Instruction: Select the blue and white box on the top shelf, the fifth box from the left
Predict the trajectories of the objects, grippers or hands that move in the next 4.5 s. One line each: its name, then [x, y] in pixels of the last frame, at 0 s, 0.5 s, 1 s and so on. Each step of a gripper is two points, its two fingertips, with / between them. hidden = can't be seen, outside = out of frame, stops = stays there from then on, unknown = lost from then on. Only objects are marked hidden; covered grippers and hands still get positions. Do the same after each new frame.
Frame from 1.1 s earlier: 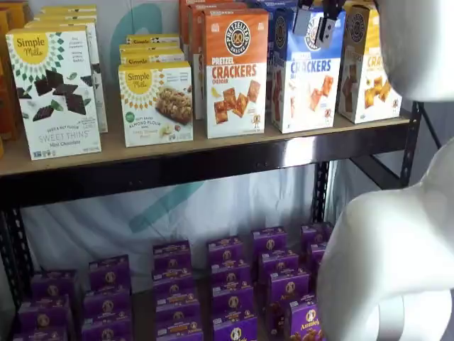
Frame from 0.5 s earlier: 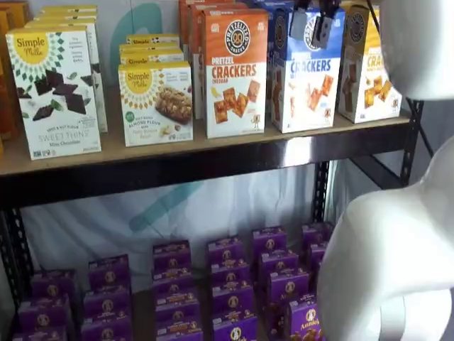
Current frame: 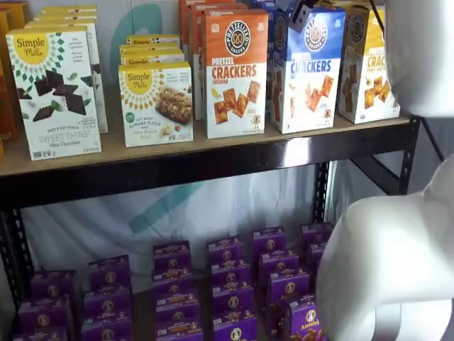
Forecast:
blue and white pretzel crackers box: [307, 70] [307, 70] [307, 70] [308, 70] [309, 70] [310, 70] [311, 69] [313, 70] [320, 77] [331, 91]
robot gripper: [288, 21]/[297, 30] [291, 19]/[298, 27] [295, 24]/[302, 30] [297, 30]/[304, 35] [298, 35]/[305, 40] [299, 40]/[306, 45] [299, 39]/[306, 44] [302, 37]/[308, 43] [308, 40]/[315, 47] [318, 52]/[325, 59]

